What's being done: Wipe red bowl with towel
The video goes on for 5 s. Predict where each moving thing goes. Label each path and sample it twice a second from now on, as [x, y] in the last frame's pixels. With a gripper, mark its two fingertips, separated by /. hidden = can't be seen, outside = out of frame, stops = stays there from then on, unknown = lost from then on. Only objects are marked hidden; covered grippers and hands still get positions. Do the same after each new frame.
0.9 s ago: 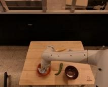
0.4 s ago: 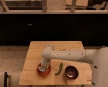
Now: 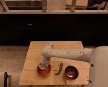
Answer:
light blue towel: [43, 67] [41, 68] [42, 72] [45, 71] [42, 68] [40, 70] [41, 72] [42, 71] [43, 68] [41, 68] [40, 71]
robot's right gripper: [44, 66]/[43, 66] [41, 67]/[41, 67] [42, 70]/[42, 70] [47, 69]/[47, 69] [44, 66]/[43, 66] [40, 68]/[39, 68] [41, 72]/[40, 72] [44, 71]/[43, 70] [44, 67]/[43, 67] [41, 66]/[40, 66] [40, 69]/[39, 69]

